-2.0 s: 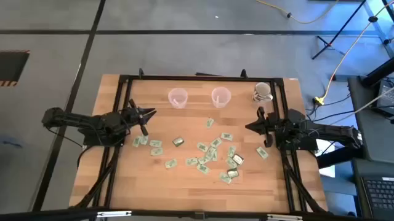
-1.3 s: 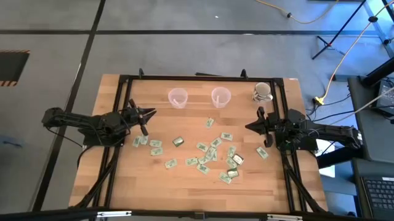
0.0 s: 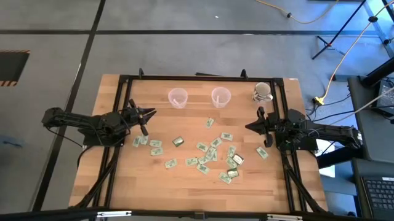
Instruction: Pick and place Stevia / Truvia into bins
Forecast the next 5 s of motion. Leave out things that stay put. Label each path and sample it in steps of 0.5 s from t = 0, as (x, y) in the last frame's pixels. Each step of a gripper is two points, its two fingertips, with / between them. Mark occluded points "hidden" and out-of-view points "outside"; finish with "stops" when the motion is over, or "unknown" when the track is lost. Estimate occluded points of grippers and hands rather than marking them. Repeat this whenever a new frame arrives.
robot's right gripper: (245, 127)/(245, 127) (245, 127)/(245, 127) (245, 127)/(245, 127) (245, 126)/(245, 126) (245, 126)/(245, 126) (245, 126)/(245, 125) (246, 127)/(245, 123) (248, 120)/(248, 114) (246, 107)/(248, 103) (255, 131)/(260, 130) (256, 144)/(260, 142)

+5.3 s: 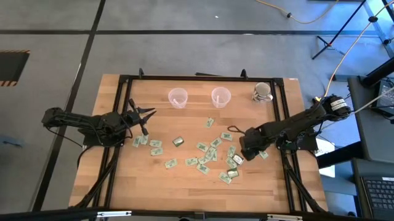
robot's right gripper: (254, 152)/(258, 149) (257, 153)/(261, 150) (258, 153)/(260, 152) (255, 152)/(255, 152) (217, 129)/(217, 129) (215, 95)/(216, 95) (219, 96)/(219, 96) (220, 97)/(220, 97) (217, 96)/(219, 93) (218, 125)/(219, 122) (220, 134)/(221, 131)

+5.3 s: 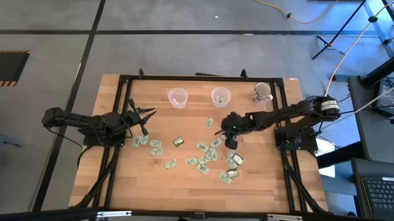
robot's right gripper: (222, 134)/(223, 132) (222, 134)/(223, 132) (222, 134)/(223, 132) (222, 135)/(222, 133) (222, 134)/(222, 134) (217, 130)/(217, 130) (216, 103)/(216, 102) (219, 93)/(220, 92) stops

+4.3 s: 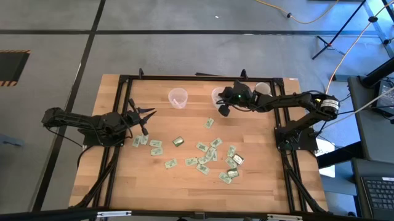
robot's right gripper: (218, 95)/(219, 94) (217, 93)/(218, 93) (217, 94)/(218, 92) (215, 98)/(216, 96) (212, 116)/(212, 114) (208, 127)/(208, 125) stops

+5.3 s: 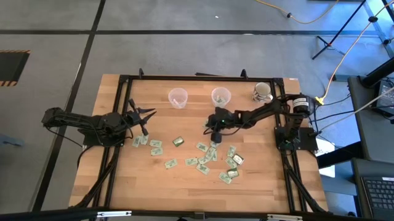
green sweetener packet: (207, 123) (209, 109) hidden hidden hidden hidden (219, 101) stops
robot's left gripper: (155, 110)/(156, 112) (155, 110)/(156, 112) (156, 110)/(156, 112) (155, 110)/(156, 112) (154, 107)/(155, 109) (150, 101)/(152, 103) (158, 116)/(159, 120) (152, 137)/(152, 140) (145, 135)/(145, 138) (139, 136)/(141, 138) (136, 137)/(138, 139)
robot's right gripper: (206, 126)/(206, 126) (207, 110)/(207, 110) (217, 97)/(217, 96) (218, 99)/(218, 98) (217, 98)/(218, 96) (211, 104)/(213, 102) (212, 114)/(213, 111) stops

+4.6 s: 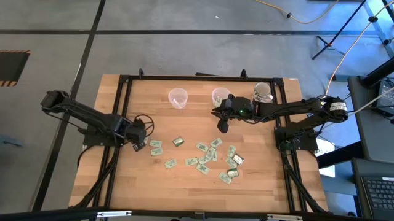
green sweetener packet: hidden hidden hidden hidden hidden hidden hidden hidden (180, 111) (182, 118) (184, 123)
robot's left gripper: (138, 136)/(139, 138) (136, 137)/(137, 139) (136, 138)/(137, 139) (137, 139)/(137, 139) (136, 138)/(137, 140) (136, 140)/(136, 140) (142, 139)/(142, 139) (144, 132)/(144, 132) (172, 110)/(172, 110) (185, 111)/(185, 111) (185, 121)/(185, 121)
robot's right gripper: (211, 113)/(212, 110) (211, 113)/(212, 110) (211, 113)/(212, 110) (211, 113)/(212, 110) (211, 113)/(212, 110) (211, 113)/(212, 110) (211, 113)/(212, 111) (211, 113)/(212, 111) (211, 113)/(212, 111) (207, 112)/(208, 109) (201, 122)/(201, 118)

